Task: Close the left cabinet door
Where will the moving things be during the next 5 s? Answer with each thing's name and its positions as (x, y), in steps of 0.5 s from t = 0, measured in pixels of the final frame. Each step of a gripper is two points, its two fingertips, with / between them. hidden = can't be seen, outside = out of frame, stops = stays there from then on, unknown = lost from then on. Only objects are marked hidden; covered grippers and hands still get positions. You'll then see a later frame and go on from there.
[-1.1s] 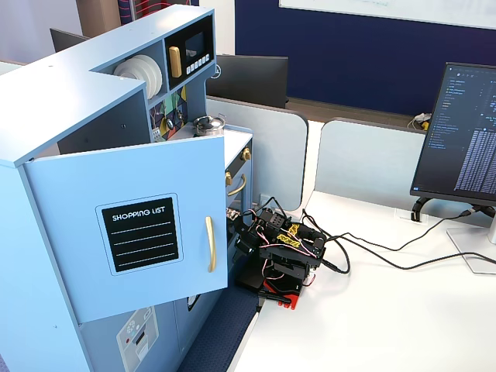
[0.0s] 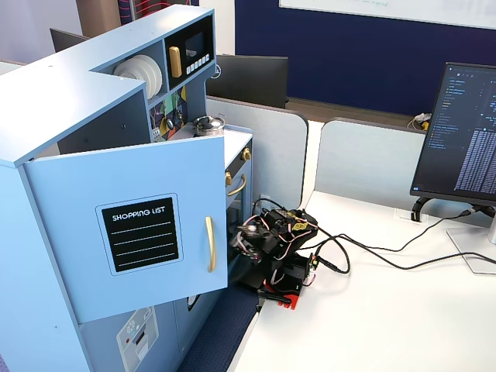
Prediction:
light blue cabinet door with shopping list: (136, 225) (136, 225) (136, 225) (136, 225) (134, 222) (125, 214) (109, 203) (101, 200) stops
black robot gripper: (226, 278)/(232, 283) (241, 289)/(251, 294) (241, 306)/(252, 313) (237, 319)/(247, 327) (215, 309)/(225, 317) (184, 280)/(191, 290) (147, 241)/(151, 253) (139, 228)/(141, 239) (177, 235)/(178, 239) (211, 251)/(214, 253) (232, 261)/(235, 263)

